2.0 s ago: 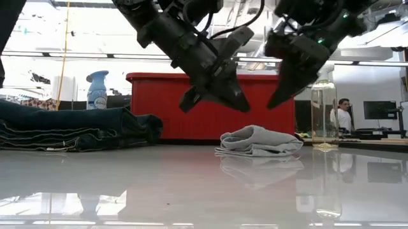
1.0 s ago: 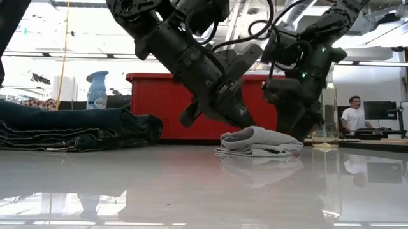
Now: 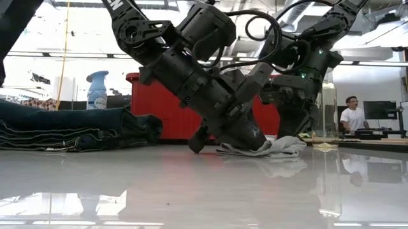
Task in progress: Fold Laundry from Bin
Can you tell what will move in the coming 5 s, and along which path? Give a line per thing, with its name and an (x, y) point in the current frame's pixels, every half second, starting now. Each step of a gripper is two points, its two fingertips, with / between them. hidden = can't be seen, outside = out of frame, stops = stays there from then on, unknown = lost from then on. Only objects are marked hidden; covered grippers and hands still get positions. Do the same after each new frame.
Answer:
folded light gray cloth: (262, 147) (229, 119) (194, 92) (138, 73) (89, 65) (79, 67) (78, 63) (69, 66) (59, 94) (79, 73) (75, 107)
robot's left gripper: (262, 159)/(262, 159) (229, 105)/(229, 105) (170, 28)/(170, 28) (141, 11)/(141, 11) outside outside outside outside outside outside outside
robot's right gripper: (279, 148)/(279, 148) (239, 102)/(239, 103) (211, 64)/(211, 65) (151, 43)/(151, 44) (99, 31)/(99, 32) (93, 42)/(93, 43) (93, 36)/(94, 37) (86, 47)/(86, 47) (77, 90)/(77, 91) (100, 45)/(99, 46) (90, 95)/(90, 96)

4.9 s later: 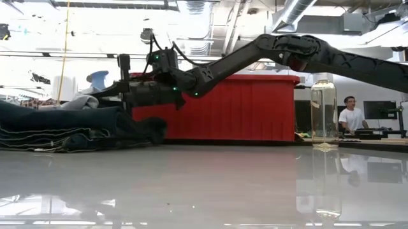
folded light gray cloth: (69, 107) (99, 109) (113, 113) (123, 116) (132, 119) (138, 121) stops
folded dark blue jeans: (73, 128) (91, 128) (94, 129) stops
red plastic bin: (212, 107) (212, 107) (212, 107) (214, 106) (215, 104) (218, 100) (217, 102) (215, 107) stops
robot's left gripper: outside outside (130, 0)/(130, 0) (127, 13)/(127, 13) (119, 44)/(119, 44) (123, 69)/(128, 66) (117, 100)/(126, 95) (123, 118)/(131, 114) (133, 119)/(142, 114) (125, 118)/(133, 115) (134, 135)/(142, 131)
robot's right gripper: (87, 94)/(87, 95) (111, 99)/(111, 100) (135, 128)/(136, 129) (155, 107)/(157, 107) (164, 100)/(166, 101) (183, 90)/(185, 92) (176, 85)/(178, 88) (175, 81)/(175, 86) (171, 77)/(171, 82) stops

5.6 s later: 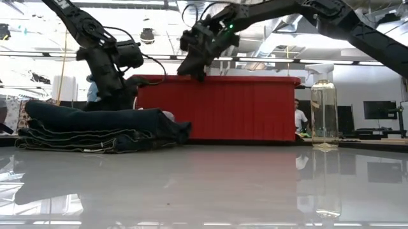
folded light gray cloth: (142, 122) (135, 122) (129, 122) (125, 122) (125, 122) hidden hidden hidden hidden hidden hidden
folded dark blue jeans: (98, 129) (98, 129) (98, 129) (98, 129) (98, 129) (96, 129) (80, 128) (70, 128) stops
robot's left gripper: (129, 127)/(129, 127) (109, 116)/(109, 116) (104, 117)/(110, 114) (109, 94)/(117, 87) (160, 79)/(160, 79) (170, 128)/(170, 128) (137, 143)/(137, 143) (117, 127)/(117, 127) (137, 83)/(144, 73) (134, 15)/(138, 1) (131, 41)/(139, 32)
robot's right gripper: (179, 72)/(179, 75) (177, 65)/(177, 68) (172, 55)/(171, 58) (192, 18)/(191, 22) outside outside outside outside outside (215, 29)/(219, 30) (218, 88)/(221, 86)

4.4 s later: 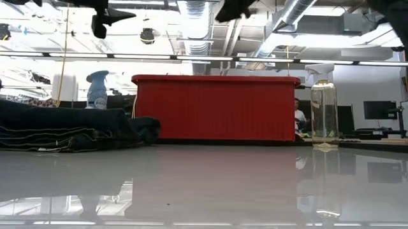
robot's left gripper: (138, 15)/(142, 0) (129, 36)/(137, 26) (136, 58)/(144, 50) (139, 67)/(147, 58) (140, 56)/(148, 47) (141, 49)/(148, 40) (151, 38)/(158, 28) (197, 56)/(204, 54) (207, 95)/(210, 92) (217, 105)/(218, 102) (212, 115)/(213, 115)
robot's right gripper: (217, 17)/(220, 19) (218, 79)/(222, 78) (213, 98)/(216, 97) (210, 98)/(214, 98) (214, 98)/(219, 101) (208, 101)/(212, 104) (203, 88)/(206, 90) (215, 42)/(218, 45) (227, 39)/(231, 41) stops

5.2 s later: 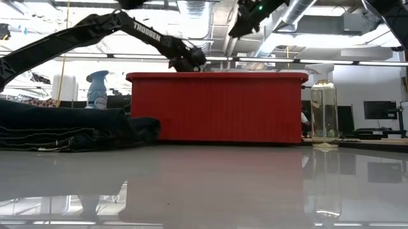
white leaf-patterned cloth: hidden hidden (206, 51) (169, 44) (157, 93) (212, 92) (237, 83) (239, 81) (244, 77) (248, 73) (265, 79)
robot's left gripper: (212, 108)/(212, 108) (212, 67)/(212, 67) outside outside outside outside outside outside outside outside (188, 18)/(188, 18)
robot's right gripper: (228, 35)/(232, 38) (234, 18)/(238, 21) (234, 18)/(239, 22) outside outside outside outside outside outside/(258, 3) outside (289, 13)/(289, 13)

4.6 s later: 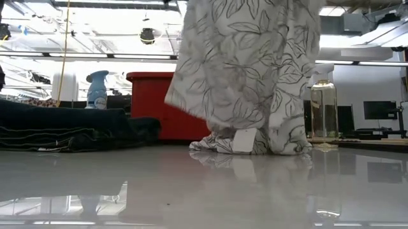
white leaf-patterned cloth: (249, 72) (269, 81) (289, 90) (307, 89) (331, 90) (352, 97) (354, 99) (329, 92) (280, 84) (224, 90) (251, 92)
robot's left gripper: outside (190, 15)/(190, 15) outside (207, 48)/(207, 41) (225, 66)/(231, 57) (252, 108)/(260, 103) (272, 150)/(278, 150) (258, 123)/(258, 123) (192, 29)/(192, 29) (172, 17)/(172, 17) (178, 19)/(178, 19)
robot's right gripper: outside (289, 14)/(289, 14) outside outside outside outside outside outside outside outside (304, 5)/(305, 5)

